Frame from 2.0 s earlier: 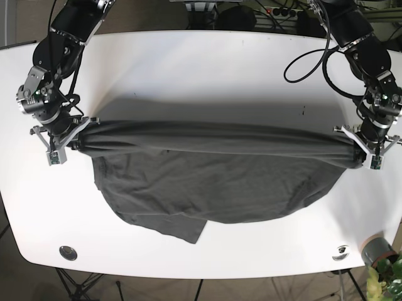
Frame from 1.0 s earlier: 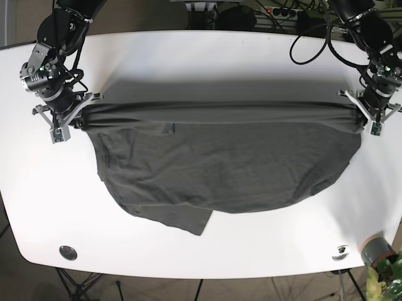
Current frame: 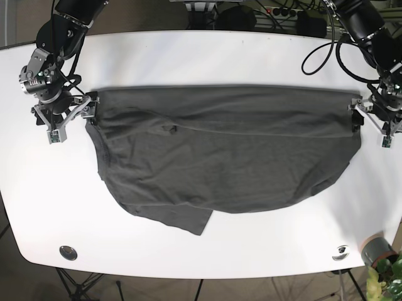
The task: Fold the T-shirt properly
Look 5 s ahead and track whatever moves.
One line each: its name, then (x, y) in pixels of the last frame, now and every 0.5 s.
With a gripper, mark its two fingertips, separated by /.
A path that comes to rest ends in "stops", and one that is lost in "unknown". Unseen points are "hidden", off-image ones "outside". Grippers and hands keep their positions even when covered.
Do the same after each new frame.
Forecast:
dark grey T-shirt: (217, 149) (217, 149) (217, 149) (216, 140) (215, 124) (220, 109) stops
robot's left gripper: (381, 137)/(356, 133) (377, 122)/(352, 118) (357, 114)/(339, 112) (351, 106)/(349, 106) (359, 86)/(357, 85) (373, 70)/(371, 69) (387, 96)/(368, 92) (387, 127)/(367, 123) (381, 128)/(361, 125) (381, 128)/(361, 124) (384, 144)/(365, 141)
robot's right gripper: (94, 123)/(65, 125) (102, 109)/(75, 110) (103, 109)/(87, 109) (95, 100)/(93, 100) (86, 73)/(85, 73) (88, 59)/(86, 59) (89, 82)/(63, 82) (100, 131)/(73, 134) (117, 167)/(94, 168) (127, 175)/(106, 175) (142, 167)/(121, 168)

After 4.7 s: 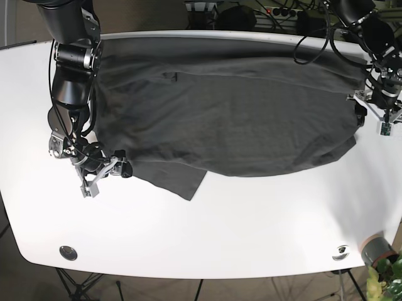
dark grey T-shirt: (221, 108) (221, 108) (221, 108) (221, 108) (221, 108) (222, 112) (219, 110) (215, 97) (213, 89) stops
robot's left gripper: (381, 129)/(361, 125) (388, 157)/(368, 155) (372, 154)/(349, 155) (356, 148)/(335, 149) (346, 151)/(345, 152) (357, 171)/(357, 171) (359, 164)/(358, 164) (368, 140)/(367, 140) (365, 111)/(364, 111) (377, 113)/(356, 109) (362, 125)/(342, 120)
robot's right gripper: (129, 172)/(108, 172) (136, 166)/(125, 166) (131, 166)/(130, 166) (131, 166)/(129, 166) (130, 166)/(129, 166) (123, 175)/(121, 176) (102, 171)/(101, 172) (97, 129)/(95, 129) (101, 103)/(99, 103) (110, 95)/(89, 97) (121, 134)/(100, 135)

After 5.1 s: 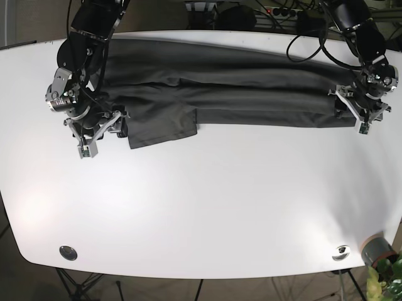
dark grey T-shirt: (212, 88) (212, 88) (213, 88) (216, 87) (218, 86) (219, 86) (220, 95) (221, 109) (222, 120) stops
robot's left gripper: (358, 123)/(339, 118) (355, 116)/(336, 113) (354, 116)/(336, 113) (354, 117)/(336, 113) (354, 117)/(336, 113) (354, 117)/(336, 113) (354, 117)/(336, 113) (353, 124)/(335, 121) (352, 139)/(335, 137) (376, 144)/(353, 144) (375, 117)/(355, 121)
robot's right gripper: (123, 137)/(102, 138) (139, 138)/(119, 139) (151, 135)/(139, 136) (134, 127)/(132, 127) (114, 89)/(113, 89) (132, 81)/(108, 84) (141, 88)/(121, 91) (144, 111)/(125, 113) (137, 133)/(118, 135) stops

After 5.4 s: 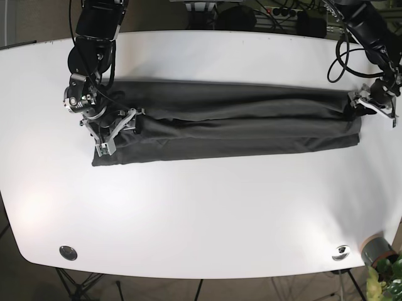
dark grey T-shirt: (221, 120) (221, 120) (219, 120) (212, 120) (203, 120) (194, 120) stops
robot's left gripper: (368, 115)/(349, 120) (358, 120)/(346, 122) (349, 121)/(347, 121) (311, 128)/(308, 127) (259, 128)/(256, 126) (244, 130)/(239, 127) (231, 136)/(212, 122) (261, 150)/(241, 138) (266, 129)/(249, 117) (235, 116)/(220, 99) (262, 136)/(245, 121)
robot's right gripper: (136, 132)/(118, 134) (136, 132)/(118, 134) (139, 133)/(120, 134) (139, 131)/(121, 133) (139, 131)/(121, 133) (139, 131)/(121, 133) (139, 132)/(121, 133) (140, 132)/(121, 133) (134, 146)/(119, 143) (92, 144)/(79, 138) (98, 128)/(87, 121)

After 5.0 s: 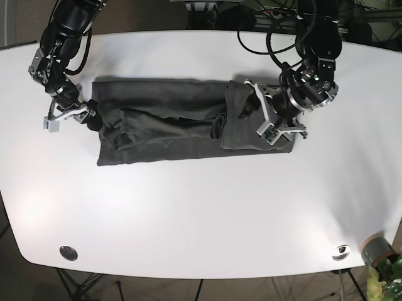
dark grey T-shirt: (192, 119) (193, 119) (193, 119) (189, 119) (195, 120) (216, 121) (224, 122) (225, 122) (225, 121) (225, 120) (230, 122)
robot's left gripper: (262, 136)/(245, 121) (299, 129)/(281, 122) (297, 123)/(280, 116) (287, 119)/(270, 112) (277, 118)/(260, 110) (272, 118)/(256, 109) (273, 116)/(256, 107) (273, 116)/(256, 107) (289, 127)/(270, 118) (368, 117)/(349, 116) (367, 120)/(348, 118)
robot's right gripper: (98, 128)/(87, 121) (126, 132)/(114, 127) (124, 132)/(116, 128) (116, 130)/(115, 130) (132, 133)/(130, 134) (198, 134)/(196, 134) (239, 137)/(237, 138) (258, 131)/(234, 140) (254, 131)/(229, 143) (245, 114)/(228, 122) (266, 118)/(251, 125)

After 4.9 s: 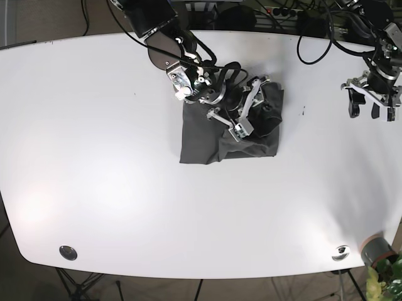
dark grey T-shirt: (230, 122) (230, 122) (231, 126) (231, 125) (231, 125) (231, 125) (231, 125) (227, 132) (223, 140) (227, 141) (229, 140)
robot's left gripper: (373, 119)/(354, 118) (362, 121)/(343, 118) (352, 124)/(332, 120) (312, 123)/(292, 114) (283, 127)/(264, 115) (274, 108)/(256, 95) (282, 107)/(265, 98) (280, 134)/(264, 125) (277, 169)/(260, 160) (296, 188)/(279, 180) (264, 194)/(241, 184)
robot's right gripper: (266, 112)/(251, 119) (241, 130)/(225, 137) (260, 161)/(245, 166) (257, 172)/(242, 178) (201, 167)/(191, 169) (187, 170)/(177, 172) (186, 164)/(177, 165) (176, 151)/(167, 153) (180, 128)/(171, 131) (205, 111)/(196, 113) (197, 113)/(188, 117)

